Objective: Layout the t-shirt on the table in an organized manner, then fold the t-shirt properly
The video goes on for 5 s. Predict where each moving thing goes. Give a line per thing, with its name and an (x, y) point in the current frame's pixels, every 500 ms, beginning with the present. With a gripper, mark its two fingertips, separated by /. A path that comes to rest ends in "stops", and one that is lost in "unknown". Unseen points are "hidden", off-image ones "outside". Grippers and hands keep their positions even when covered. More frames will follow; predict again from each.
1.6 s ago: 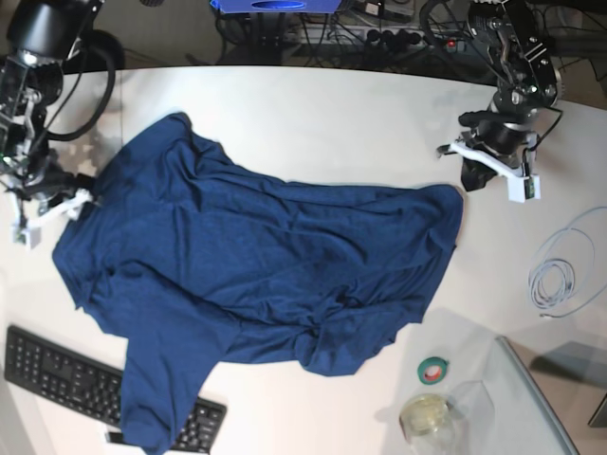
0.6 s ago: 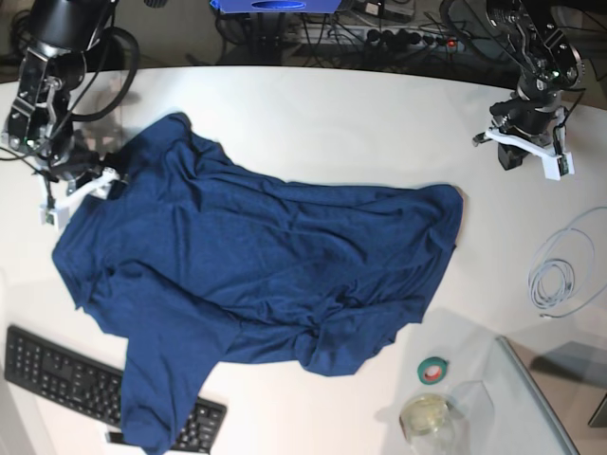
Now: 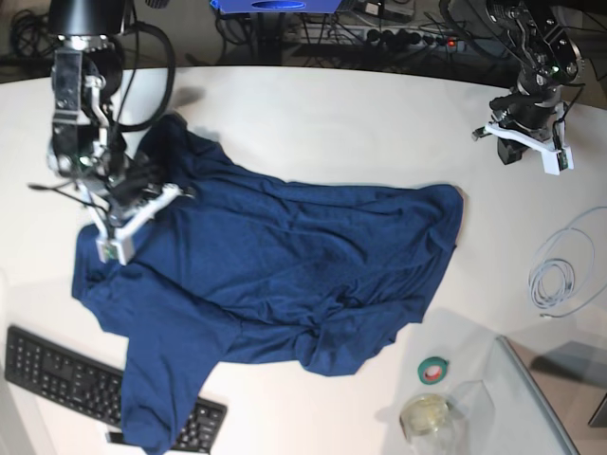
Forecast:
blue long-sleeve t-shirt: (247, 266) (248, 268) (249, 270) (249, 270) (249, 270) (249, 270) (250, 269) (252, 268) (239, 275) (232, 278) (234, 277)
robot's left gripper: (504, 159)/(504, 159) (505, 155)/(504, 155) (502, 159)/(502, 159) (501, 154)/(501, 154) (506, 160)/(505, 160) (484, 177)/(462, 186) (451, 195)/(429, 203) (459, 191)/(458, 191) (437, 288)/(436, 289) (375, 336)/(374, 337) (358, 340)/(357, 341)
robot's right gripper: (153, 221)/(151, 221) (237, 287)/(197, 286) (127, 247)/(95, 234) (97, 230)/(96, 230) (66, 221)/(66, 220) (79, 206)/(78, 206) (80, 198)/(79, 198) (104, 172)/(103, 172) (171, 142)/(138, 150) (187, 147)/(153, 156) (185, 155)/(151, 165)

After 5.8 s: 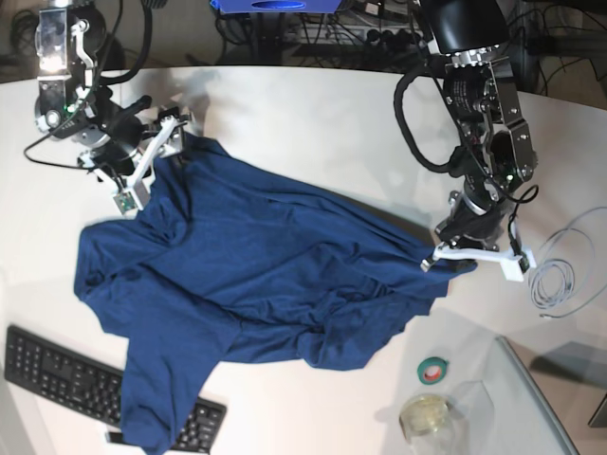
blue long-sleeve t-shirt: (242, 274) (252, 264) stops
robot's left gripper: (449, 265)/(448, 265) (461, 198)/(460, 199) (456, 191)/(455, 192) (471, 207)/(441, 238) (439, 214)/(438, 214) (484, 163)/(484, 164) (478, 163)/(469, 176) (469, 165)/(458, 183) (457, 176)/(445, 192) (452, 196)/(452, 197) (425, 241)/(425, 241)
robot's right gripper: (187, 167)/(152, 177) (188, 169)/(154, 178) (201, 178)/(166, 195) (200, 168)/(166, 184) (200, 168)/(166, 184) (201, 159)/(168, 175) (202, 159)/(168, 174) (202, 159)/(169, 175) (202, 161)/(168, 176) (202, 160)/(169, 175) (202, 166)/(169, 180)

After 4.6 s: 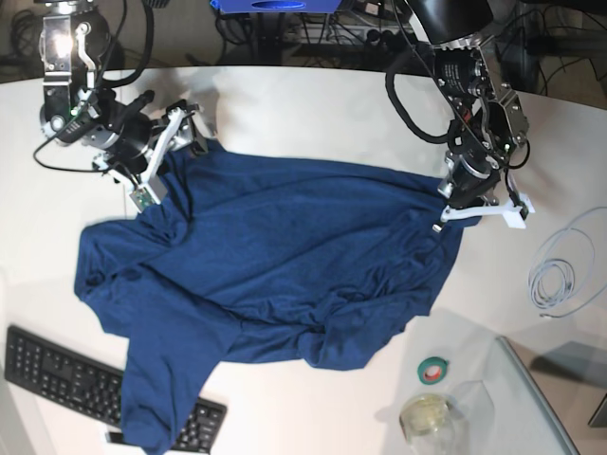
blue long-sleeve t-shirt: (254, 262) (253, 262) (252, 263) (251, 263) (251, 263) (251, 263) (251, 263) (251, 263) (252, 263) (265, 258) (280, 253)
robot's left gripper: (453, 211)/(453, 211) (422, 244)/(422, 245) (408, 264)/(408, 264) (425, 267)/(421, 273) (445, 211)/(441, 218) (463, 191)/(443, 229) (452, 205)/(444, 220) (444, 205)/(437, 219) (454, 220)/(454, 221) (497, 179)/(496, 180) (493, 172)/(492, 173)
robot's right gripper: (202, 159)/(169, 174) (202, 166)/(169, 180) (201, 171)/(168, 185) (201, 171)/(168, 185) (199, 167)/(166, 181) (201, 167)/(168, 181) (201, 166)/(168, 180) (201, 166)/(168, 181) (201, 166)/(168, 181) (205, 167)/(171, 181) (219, 169)/(183, 182)

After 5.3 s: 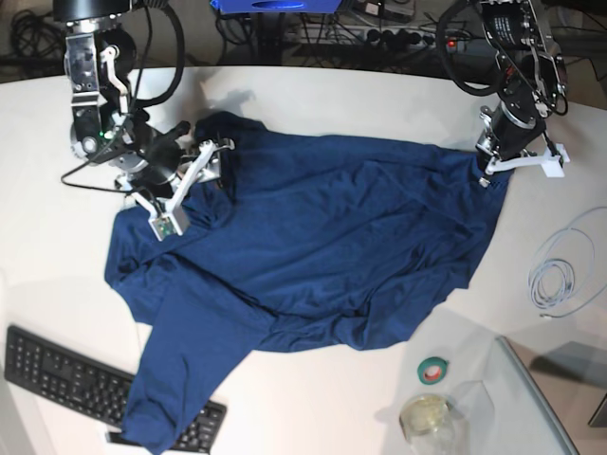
blue long-sleeve t-shirt: (289, 249) (288, 249) (282, 245) (282, 241) (282, 238) (272, 238) (256, 241) (241, 243) (228, 248) (221, 255) (222, 261)
robot's left gripper: (487, 170)/(487, 171) (487, 167)/(487, 168) (485, 163)/(484, 164) (485, 158)/(484, 159) (484, 153)/(483, 153) (486, 154)/(486, 155) (479, 201)/(478, 202) (425, 266)/(424, 267) (398, 339)/(398, 340) (383, 384)/(383, 385) (362, 408)/(362, 409)
robot's right gripper: (224, 192)/(189, 201) (172, 187)/(171, 187) (124, 156)/(124, 156) (146, 224)/(111, 221) (113, 235)/(109, 233) (60, 240)/(58, 239) (119, 230)/(84, 239) (227, 81)/(198, 105) (267, 82)/(239, 105) (293, 99)/(267, 123) (293, 124)/(267, 147)

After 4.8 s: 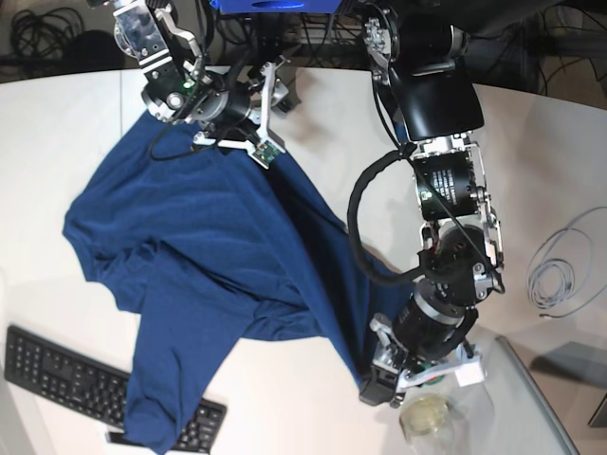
blue long-sleeve t-shirt: (221, 260) (223, 264) (224, 263) (238, 259) (257, 256) (275, 253) (299, 245) (296, 242) (287, 242) stops
robot's left gripper: (370, 396)/(370, 397) (352, 418)/(352, 419) (353, 419)/(352, 420) (376, 344)/(375, 345) (430, 197)/(430, 198) (487, 146)/(486, 146) (492, 119)/(491, 119) (487, 124)/(487, 125) stops
robot's right gripper: (291, 114)/(265, 136) (284, 144)/(257, 165) (279, 152)/(278, 153) (272, 119)/(271, 120) (220, 126)/(219, 127) (214, 198)/(213, 199) (178, 265)/(177, 266) (182, 237)/(151, 245) (288, 144)/(258, 157) (280, 165)/(250, 170) (254, 165)/(253, 165)

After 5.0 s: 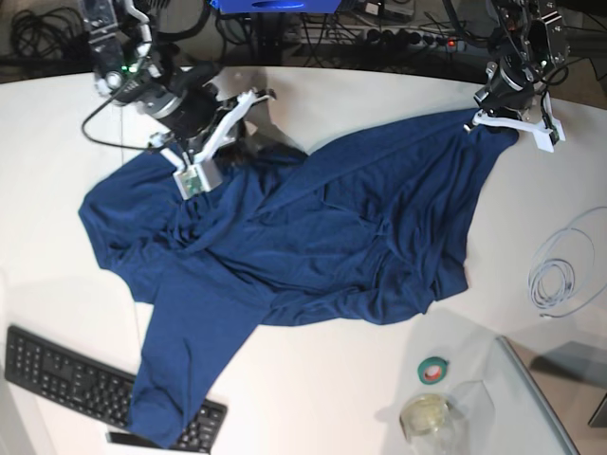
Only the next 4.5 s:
blue long-sleeve t-shirt: (287, 243) (289, 243) (289, 242) (289, 242) (285, 240) (278, 235) (276, 220) (275, 215) stops
robot's left gripper: (489, 126)/(488, 127) (490, 129)/(489, 130) (490, 127)/(489, 128) (489, 133)/(488, 134) (500, 143)/(500, 144) (509, 161)/(509, 162) (512, 144)/(511, 145) (507, 136)/(506, 136) stops
robot's right gripper: (254, 165)/(253, 165) (269, 309)/(268, 310) (263, 288)/(221, 305) (93, 212)/(65, 198) (90, 198)/(89, 197) (36, 190)/(36, 190) (58, 171)/(57, 171) (75, 209)/(39, 193) (103, 139)/(70, 124) (146, 122)/(112, 110)

